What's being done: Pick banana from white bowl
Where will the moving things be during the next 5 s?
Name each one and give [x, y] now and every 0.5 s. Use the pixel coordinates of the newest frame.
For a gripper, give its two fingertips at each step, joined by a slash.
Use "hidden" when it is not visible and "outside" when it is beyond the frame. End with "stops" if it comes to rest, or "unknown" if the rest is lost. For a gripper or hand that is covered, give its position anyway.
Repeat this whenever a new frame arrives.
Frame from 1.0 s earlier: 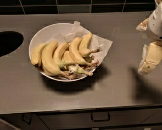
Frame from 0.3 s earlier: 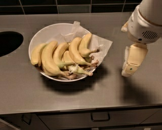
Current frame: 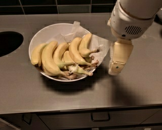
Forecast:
robot gripper: [112, 74]/[108, 26] [106, 69]/[104, 23] [93, 56]/[94, 14] [91, 57]/[93, 15] [85, 56]/[91, 18] [79, 55]/[88, 21] [75, 56]/[86, 26] [77, 56]/[89, 35] [79, 55]/[90, 40] [79, 56]/[89, 42] [79, 57]/[89, 43]

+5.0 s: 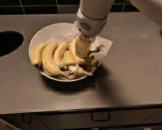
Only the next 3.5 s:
small yellow banana: [86, 46] [86, 46] [86, 46] [86, 46] [86, 46] [86, 45] [86, 41] [85, 37]
robot gripper: [79, 57]/[89, 43] [79, 59]/[89, 44] [79, 60]/[89, 46] [80, 61]/[89, 46] [80, 61]/[89, 47] [80, 60]/[88, 47] [80, 55]/[87, 45] [80, 51]/[86, 43]

